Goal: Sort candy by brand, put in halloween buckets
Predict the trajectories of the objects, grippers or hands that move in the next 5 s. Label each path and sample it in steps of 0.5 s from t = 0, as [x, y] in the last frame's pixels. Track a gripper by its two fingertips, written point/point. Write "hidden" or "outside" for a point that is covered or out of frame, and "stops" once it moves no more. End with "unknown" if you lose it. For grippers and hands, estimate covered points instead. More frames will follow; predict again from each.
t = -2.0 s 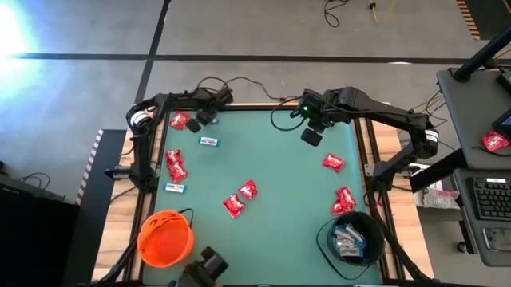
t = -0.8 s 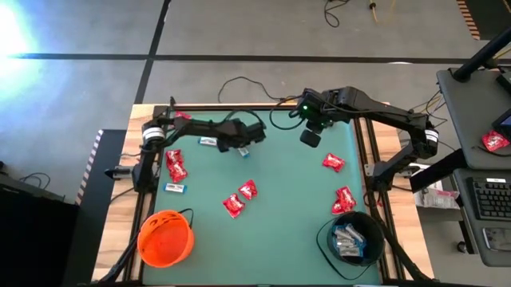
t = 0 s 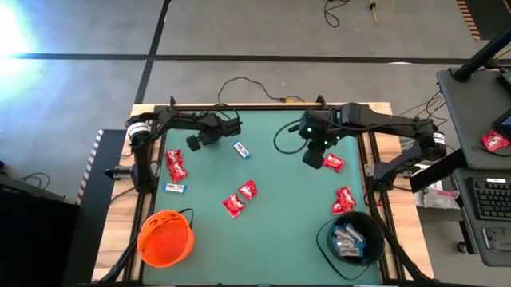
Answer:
blue and white candy bar: [241, 150] [257, 156] [272, 162] [285, 167] [284, 167] [282, 167] [277, 166] [272, 165] hidden hidden hidden
blue and white candy bar: hidden hidden hidden [259, 158] [263, 165] [261, 167] [257, 167] stops
blue and white candy bar: [175, 188] [180, 188] [186, 188] [190, 188] [190, 188] [187, 188] [183, 188] stops
red candy packet: [233, 205] [238, 205] [243, 205] [247, 205] [247, 205] [244, 205] [239, 205] stops
red candy packet: [248, 190] [253, 190] [257, 190] [261, 190] [261, 190] [258, 190] [254, 190] stops
green mat: [261, 197] [265, 197] [270, 197] [273, 197] [273, 197] [271, 197] [266, 197] stops
robot's left gripper: [208, 139]/[208, 139] [243, 150]/[243, 150] [230, 152]/[230, 152] [252, 158]/[252, 158] [234, 163]/[234, 163] [222, 168]/[222, 168] [215, 167]/[215, 167] [212, 158]/[212, 158] [223, 138]/[223, 138] [241, 140]/[241, 140] [243, 144]/[243, 144]
robot's right gripper: [310, 148]/[311, 145] [294, 150]/[295, 147] [292, 154]/[293, 152] [294, 165]/[296, 159] [286, 166]/[289, 156] [280, 170]/[283, 162] [272, 173]/[275, 164] [275, 173]/[276, 169] [276, 168]/[277, 164] [314, 199]/[315, 195] [358, 244]/[359, 239]

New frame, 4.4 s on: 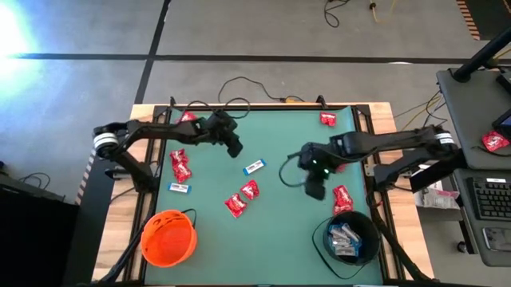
blue and white candy bar: [254, 167] [254, 167] [254, 167] [254, 167] [254, 167] [254, 167] [254, 167] [254, 167] [254, 167] [260, 167] [275, 168]
robot's left gripper: [239, 138]/[239, 138] [243, 144]/[243, 144] [242, 149]/[242, 149] [234, 145]/[234, 145] [224, 157]/[224, 157] [227, 175]/[227, 175] [219, 186]/[219, 186] [234, 158]/[234, 158] [242, 154]/[242, 154] [255, 162]/[255, 162] [277, 165]/[277, 165]
robot's right gripper: [304, 186]/[305, 181] [356, 243]/[357, 238] [349, 245]/[351, 241] [342, 243]/[346, 234] [342, 248]/[343, 236] [307, 228]/[313, 219] [290, 207]/[294, 196] [298, 183]/[298, 170] [313, 193]/[311, 180] [313, 200]/[311, 188] [306, 191]/[306, 179]

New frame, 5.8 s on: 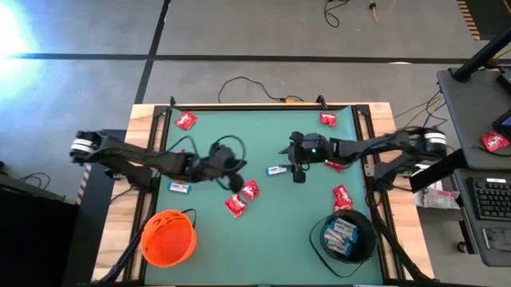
blue and white candy bar: [276, 170] [276, 169] [276, 169] [280, 171] [287, 173] [332, 221] [338, 232] [336, 233] [337, 234] [339, 235] [347, 235]
blue and white candy bar: [179, 188] [178, 188] [177, 187] [177, 187] [177, 187] [177, 187] [177, 187] [177, 187] [177, 187] [185, 185] [221, 175]
red candy packet: [236, 205] [234, 205] [233, 205] [233, 205] [233, 205] [233, 205] [233, 205] [233, 205] [233, 205] [236, 205] [249, 205]
red candy packet: [250, 190] [249, 190] [248, 190] [248, 190] [248, 190] [248, 190] [248, 190] [248, 190] [248, 190] [250, 190] [265, 189]
green mat: [263, 197] [262, 197] [260, 197] [260, 197] [260, 197] [260, 197] [260, 197] [260, 197] [260, 197] [263, 197] [274, 197]
robot's left gripper: [245, 162]/[245, 162] [228, 178]/[228, 178] [231, 170]/[231, 170] [230, 169]/[230, 169] [231, 170]/[231, 170] [237, 165]/[237, 165] [230, 166]/[230, 166] [186, 179]/[192, 184] [180, 182]/[183, 184] [179, 192]/[179, 192] [242, 181]/[242, 181]
robot's right gripper: [278, 164]/[278, 154] [273, 172]/[273, 164] [274, 175]/[273, 170] [273, 169]/[273, 165] [280, 176]/[279, 171] [343, 228]/[340, 222] [347, 234]/[345, 228] [343, 243]/[339, 230] [337, 243]/[333, 226] [336, 235]/[333, 220] [334, 219]/[333, 205]

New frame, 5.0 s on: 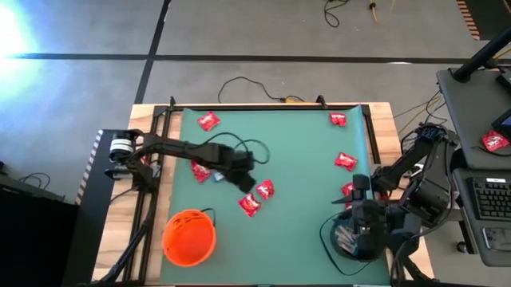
blue and white candy bar: [221, 175] [224, 174] [250, 172] [276, 170] [273, 170] [268, 171] [268, 171] [269, 171] [277, 181] [296, 206] [333, 234]
robot's left gripper: [242, 181]/[242, 181] [224, 175]/[224, 175] [262, 168]/[262, 168] [250, 169]/[250, 169] [232, 175]/[232, 175] [213, 177]/[213, 177] [207, 178]/[207, 178] [210, 173]/[210, 173] [221, 146]/[221, 146] [210, 135]/[210, 135] [206, 124]/[206, 124]
robot's right gripper: [334, 219]/[333, 205] [329, 213]/[329, 199] [321, 202]/[322, 189] [306, 181]/[305, 170] [289, 182]/[289, 175] [270, 178]/[268, 167] [270, 175]/[265, 166] [272, 180]/[269, 176] [270, 177]/[267, 173] [292, 210]/[289, 205] [336, 242]/[334, 235]

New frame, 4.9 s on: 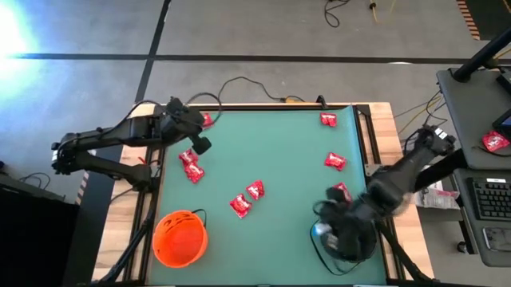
blue and white candy bar: [323, 228] [341, 239] [339, 238] [339, 238] [339, 238] [339, 238] [339, 238] hidden hidden hidden hidden
red candy packet: [240, 206] [240, 206] [240, 206] [240, 206] [240, 206] hidden hidden [232, 201] [200, 217] hidden hidden
robot's left gripper: [205, 120]/[205, 120] [230, 126]/[230, 126] [249, 155]/[249, 155] [239, 195]/[239, 203] [237, 200]/[241, 209] [236, 197]/[241, 207] [238, 194]/[238, 195] [234, 194]/[234, 194] [172, 227]/[172, 228] [174, 237]/[176, 240] [193, 223]/[202, 235]
robot's right gripper: [324, 232]/[323, 226] [366, 251]/[367, 245] [376, 248]/[378, 242] [365, 238]/[369, 233] [355, 240]/[362, 230] [349, 246]/[355, 229] [336, 235]/[341, 219] [328, 228]/[331, 212] [317, 217]/[321, 201] [320, 234]/[318, 218] [334, 254]/[330, 237]

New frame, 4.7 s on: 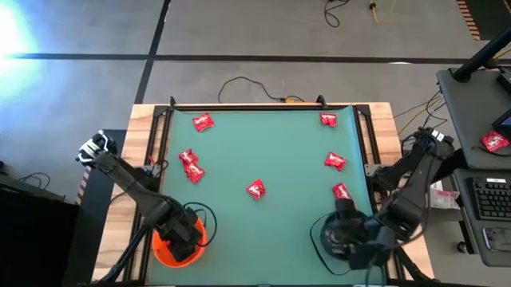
red candy packet: [255, 190] [255, 190] [255, 190] [255, 190] hidden hidden hidden hidden [181, 245] stops
robot's left gripper: [171, 239]/[175, 246] [228, 206]/[236, 219] [257, 182]/[264, 194] [253, 184]/[259, 194] [247, 191]/[247, 192] [216, 221]/[216, 222] [176, 243]/[176, 244] [173, 239]/[177, 246] [185, 170]/[197, 181] [187, 171]/[201, 168] [185, 175]/[197, 168]
robot's right gripper: [330, 246]/[327, 229] [332, 251]/[329, 235] [336, 257]/[334, 242] [334, 255]/[332, 240] [331, 251]/[328, 236] [329, 248]/[325, 233] [329, 248]/[325, 233] [324, 238]/[322, 224] [295, 194]/[298, 182] [290, 193]/[294, 182] [294, 196]/[296, 184]

